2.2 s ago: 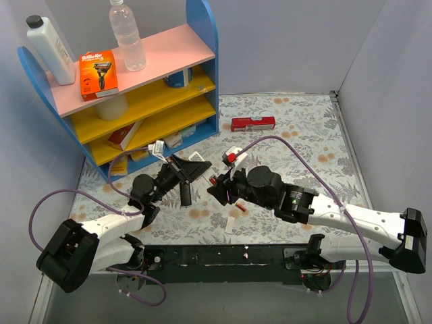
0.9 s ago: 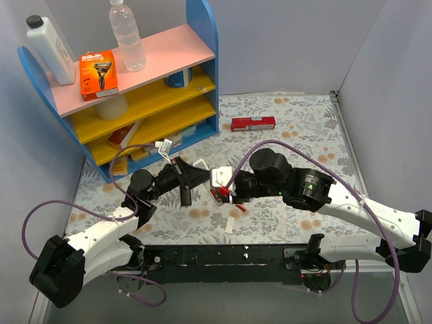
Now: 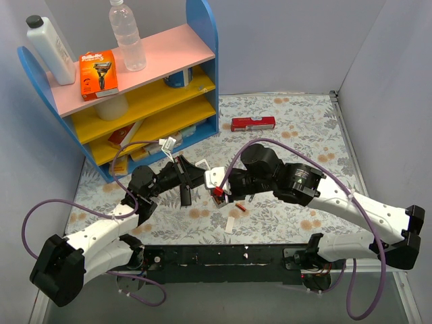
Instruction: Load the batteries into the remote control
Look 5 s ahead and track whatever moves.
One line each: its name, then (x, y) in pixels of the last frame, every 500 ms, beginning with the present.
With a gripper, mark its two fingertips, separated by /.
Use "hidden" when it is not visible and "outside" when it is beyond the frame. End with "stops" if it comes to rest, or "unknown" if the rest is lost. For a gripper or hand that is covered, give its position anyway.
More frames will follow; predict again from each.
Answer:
white remote control: (211, 184) (211, 184) (211, 182) (210, 180) (208, 178) (199, 187) (196, 193) (196, 194) (196, 194) (196, 192) (196, 190)
red battery: (218, 198) (218, 198) (218, 197) (217, 195) (215, 193) (207, 198) (203, 203) (203, 203) (203, 204) (204, 202) (204, 199)
red battery: (240, 207) (240, 207) (240, 207) (240, 207) (240, 207) (240, 207) hidden hidden hidden hidden (214, 186)
robot's left gripper: (216, 173)/(217, 173) (217, 173)/(217, 174) (217, 171)/(217, 172) (217, 170)/(217, 170) (213, 167)/(214, 167) (201, 179)/(203, 178) (197, 184)/(199, 183) stops
robot's right gripper: (212, 195)/(211, 189) (212, 195)/(211, 191) (211, 193)/(211, 191) (211, 192)/(211, 191) (209, 205)/(209, 191) (218, 193)/(223, 176) (242, 211)/(249, 202) (244, 215)/(250, 209) (242, 212)/(246, 208) (243, 209)/(243, 209) (225, 186)/(226, 186)

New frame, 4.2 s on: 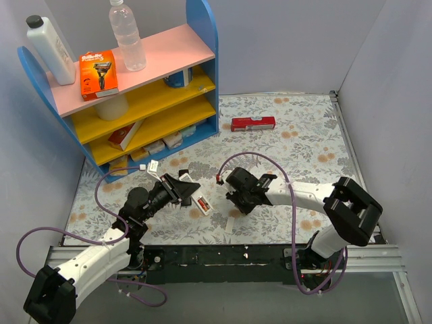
white remote control: (196, 194) (196, 191) (196, 188) (197, 186) (196, 186) (196, 186) (196, 186) (196, 186) (197, 186) (199, 186) (202, 186)
red battery: (203, 204) (204, 201) (205, 198) (204, 195) (204, 194) (204, 194) (204, 194) (204, 194) (205, 194) (207, 195) (208, 199)
red battery: hidden hidden (214, 186) (209, 195) (207, 193) (207, 193) (207, 193) (207, 194) (209, 194) (210, 195) (211, 197)
robot's left gripper: (197, 184)/(199, 183) (198, 185)/(199, 184) (197, 178)/(199, 178) (198, 174)/(199, 174) (198, 174)/(199, 174) (197, 174)/(198, 174) (198, 175)/(199, 174) (196, 176)/(197, 174) (196, 176)/(197, 174) (200, 175)/(200, 173) (204, 177)/(205, 175)
robot's right gripper: (241, 210)/(243, 208) (241, 204)/(241, 204) (218, 190)/(218, 189) (215, 202)/(215, 202) (211, 197)/(211, 197) (212, 197)/(213, 197) (210, 196)/(211, 196) (209, 197)/(211, 195) (206, 197)/(209, 194) (212, 194)/(214, 186) (220, 204)/(218, 194)

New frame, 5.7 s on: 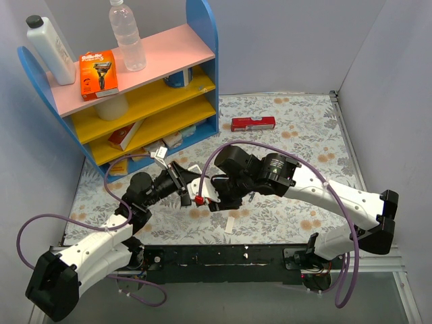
white remote control: (203, 187) (203, 187) (203, 187) (203, 187) (203, 187) (201, 187) (194, 187) (184, 187) (178, 189) (180, 190) (182, 192)
red battery: hidden hidden hidden hidden hidden (206, 198) (201, 197) (193, 196) (187, 196) (189, 198) hidden
robot's left gripper: (208, 178)/(209, 177) (209, 178)/(210, 177) (209, 179)/(210, 178) (208, 179)/(209, 177) (207, 178)/(208, 176) (204, 177)/(206, 176) (193, 179)/(195, 178) (181, 176)/(183, 175) (174, 180)/(176, 178) (176, 182)/(178, 180) (179, 185)/(181, 183)
robot's right gripper: (215, 210)/(213, 202) (216, 210)/(214, 202) (215, 208)/(213, 202) (213, 205)/(212, 201) (211, 201)/(211, 199) (204, 194)/(204, 193) (214, 203)/(225, 186) (225, 229)/(239, 214) (225, 234)/(239, 219) (237, 230)/(253, 216) (230, 227)/(248, 217)

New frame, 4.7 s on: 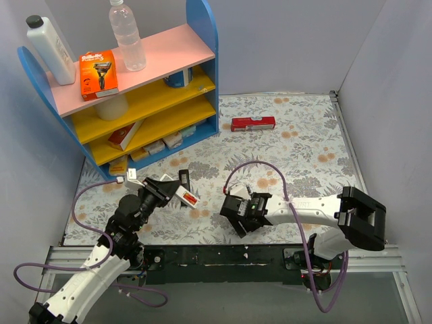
white remote control: (180, 191) (183, 193) (186, 195) (190, 199) (198, 209) (204, 225) (199, 221) stops
red battery: (190, 199) hidden hidden hidden hidden hidden hidden (210, 223) stops
red battery: (191, 197) hidden hidden hidden hidden hidden hidden (211, 221) stops
robot's left gripper: (177, 182)/(179, 180) (180, 186)/(182, 185) (186, 191)/(188, 190) (187, 189)/(188, 188) (168, 183)/(179, 174) (143, 182)/(158, 170) (149, 189)/(165, 176) (159, 199)/(175, 186) (164, 202)/(181, 190) stops
robot's right gripper: (244, 229)/(261, 217) (226, 227)/(243, 218) (202, 217)/(218, 204) (191, 211)/(197, 205) (209, 224)/(214, 216) (215, 237)/(218, 229) (207, 230)/(214, 219) (217, 225)/(227, 216) (231, 228)/(242, 223) (233, 226)/(241, 223) (236, 224)/(240, 222)

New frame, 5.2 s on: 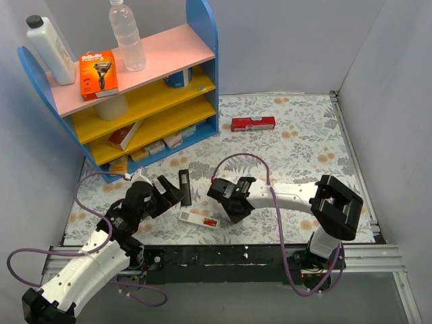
robot's left gripper: (168, 204)/(184, 192) (168, 205)/(184, 193) (159, 205)/(174, 191) (157, 207)/(172, 192) (156, 204)/(170, 189) (152, 203)/(165, 186) (151, 203)/(163, 186) (151, 202)/(163, 186) (150, 202)/(163, 186) (152, 202)/(164, 185) (162, 206)/(176, 192)
robot's right gripper: (236, 220)/(240, 218) (218, 219)/(220, 215) (211, 222)/(213, 218) (213, 224)/(215, 220) (217, 227)/(218, 223) (217, 227)/(219, 222) (214, 225)/(215, 219) (216, 226)/(217, 220) (215, 227)/(217, 220) (211, 225)/(213, 216) (214, 220)/(219, 215)

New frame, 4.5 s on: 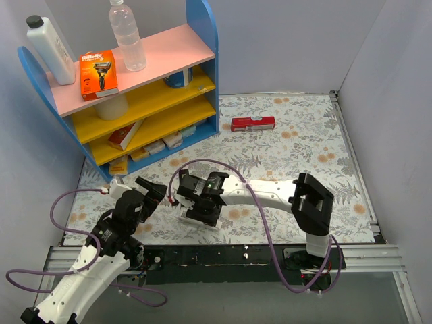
robot's left gripper: (152, 202)/(165, 185) (162, 207)/(177, 192) (172, 212)/(187, 202) (178, 216)/(189, 209) (182, 218)/(188, 214) (184, 218)/(189, 215) (185, 218)/(189, 215) (187, 218)/(190, 216) (186, 219)/(190, 216) (184, 216)/(191, 211) (178, 207)/(191, 200)
robot's right gripper: (211, 225)/(213, 216) (214, 220)/(219, 215) (210, 218)/(215, 214) (212, 221)/(216, 217) (213, 224)/(217, 220) (211, 225)/(215, 221) (210, 224)/(214, 221) (203, 220)/(206, 217) (202, 219)/(205, 215) (200, 211)/(204, 205) (220, 219)/(228, 216)

